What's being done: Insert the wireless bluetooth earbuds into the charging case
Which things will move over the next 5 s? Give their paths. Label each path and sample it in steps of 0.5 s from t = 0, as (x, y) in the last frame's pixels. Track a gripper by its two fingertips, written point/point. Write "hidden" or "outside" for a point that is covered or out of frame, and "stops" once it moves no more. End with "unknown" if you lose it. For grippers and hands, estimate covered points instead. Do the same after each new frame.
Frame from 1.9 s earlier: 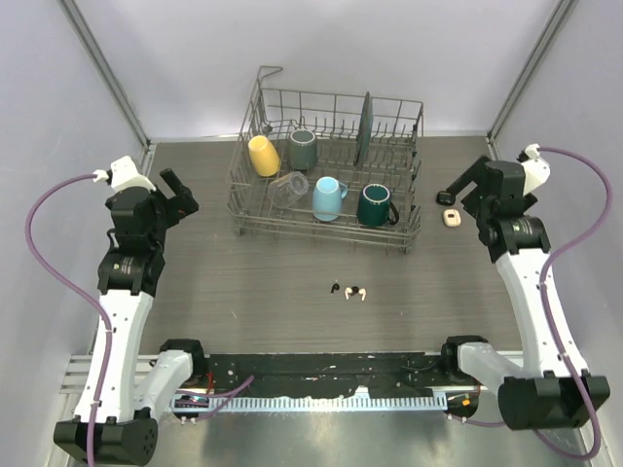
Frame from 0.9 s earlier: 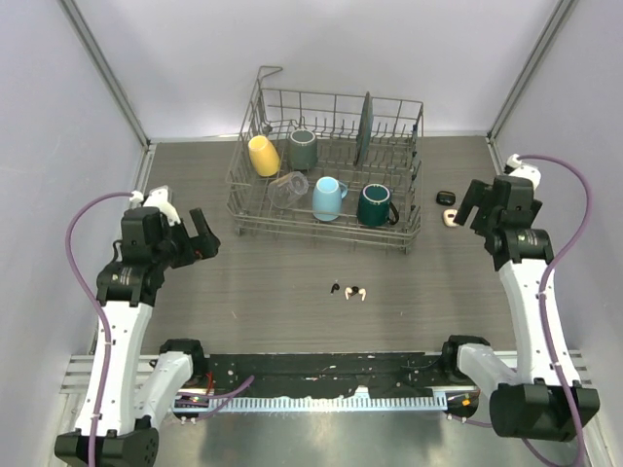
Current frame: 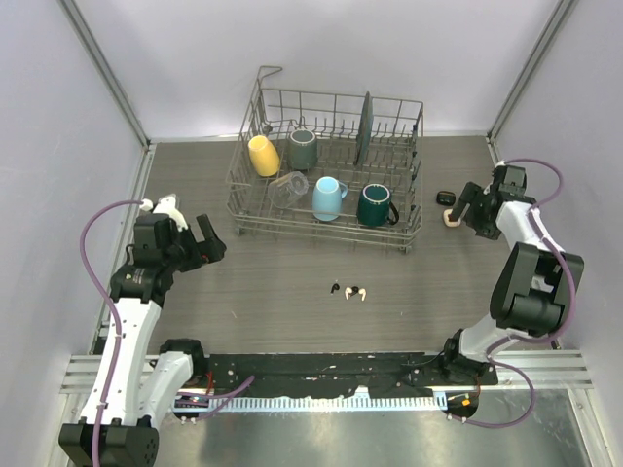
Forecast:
cream earbud charging case: (452, 218) (452, 218) (452, 218) (452, 218) (452, 218) (451, 219) (426, 216) (387, 209) (345, 248) (327, 268) (324, 267)
robot's left gripper: (191, 256)/(224, 246) (196, 253)/(228, 244) (197, 253)/(228, 244) (197, 253)/(229, 244) (197, 253)/(229, 244) (197, 253)/(229, 244) (198, 253)/(230, 244) (214, 253)/(242, 246) (237, 246)/(260, 240) (284, 258)/(304, 259) (304, 270)/(322, 272)
robot's right gripper: (452, 220)/(477, 232) (441, 218)/(464, 224) (440, 219)/(465, 225) (439, 216)/(463, 221) (440, 216)/(461, 219) (443, 217)/(458, 219) (450, 196)/(467, 200) (387, 201)/(402, 197) (332, 267)/(344, 253) (318, 277)/(329, 260) (314, 279)/(325, 262)

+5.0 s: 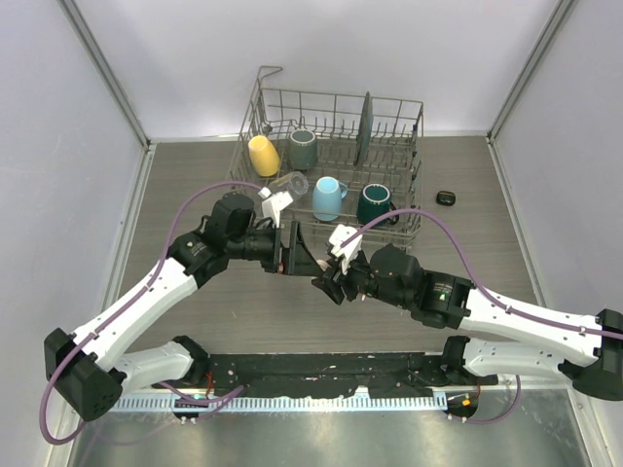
cream earbud charging case: (324, 267) (322, 267) (321, 268) (306, 265) (290, 254) (290, 249) (290, 249) (291, 247) (289, 246) stops
robot's left gripper: (304, 270)/(323, 272) (312, 272)/(324, 275) (319, 277)/(324, 278) (312, 273)/(317, 275) (286, 253)/(292, 257) (289, 247)/(294, 254) (289, 247)/(293, 255) (291, 244)/(296, 252) (290, 240)/(297, 251) (289, 238)/(300, 252) (294, 237)/(302, 248)
robot's right gripper: (314, 279)/(325, 262) (312, 281)/(323, 264) (312, 282)/(323, 265) (311, 281)/(329, 261) (334, 255)/(362, 248) (312, 247)/(329, 255) (299, 240)/(303, 257) (291, 241)/(292, 256) stops

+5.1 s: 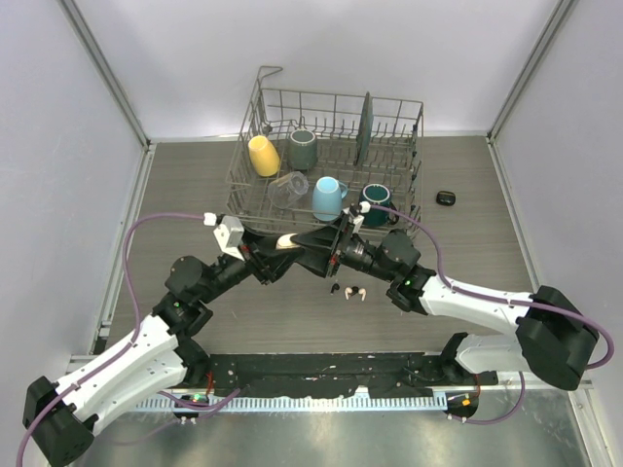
cream earbud charging case: (288, 242) (290, 241) (290, 241) (291, 243) (294, 245) (311, 237) (308, 241) (307, 245) (305, 244) stops
robot's left gripper: (295, 237)/(303, 248) (293, 239)/(298, 247) (294, 237)/(300, 247) (297, 242)/(302, 250) (299, 245)/(306, 257) (281, 244)/(297, 267) (296, 244)/(310, 267) (295, 240)/(307, 264) (299, 239)/(309, 260) (303, 239)/(312, 256) (304, 235)/(312, 253)
robot's right gripper: (291, 240)/(288, 253) (294, 238)/(290, 252) (295, 238)/(290, 252) (296, 243)/(293, 255) (296, 244)/(294, 256) (316, 231)/(316, 242) (311, 236)/(312, 248) (309, 241)/(310, 253) (305, 243)/(307, 254) stops

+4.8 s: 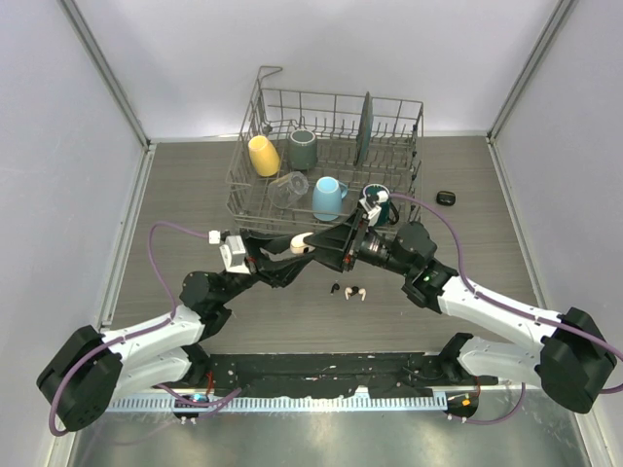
robot's right gripper: (305, 241)/(304, 251) (304, 242)/(303, 251) (304, 242)/(303, 251) (304, 243)/(303, 252) (304, 242)/(304, 252) (305, 243)/(304, 253) (304, 242)/(304, 252) (304, 242)/(303, 252) (304, 242)/(303, 252) (314, 244)/(317, 253) (306, 254)/(320, 254)

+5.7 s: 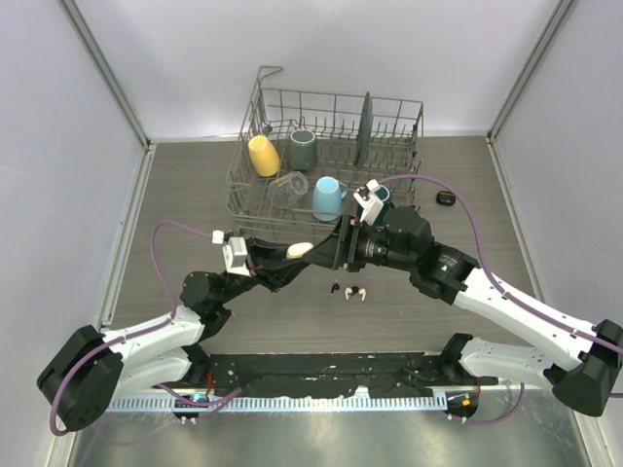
cream earbud charging case: (300, 251) (297, 251) (292, 251) (283, 252) (280, 254) stops
robot's left gripper: (310, 249)/(313, 257) (306, 250)/(309, 260) (302, 251)/(305, 261) (293, 251)/(296, 261) (290, 253)/(294, 262) stops
robot's right gripper: (305, 255)/(318, 256) (305, 244)/(312, 250) (312, 236)/(317, 242) (348, 248)/(360, 254) (366, 279)/(376, 282) (364, 281)/(373, 282) (358, 282)/(367, 282) (354, 283)/(364, 283) (355, 283)/(364, 283) (358, 287)/(370, 288) (358, 292)/(374, 293)

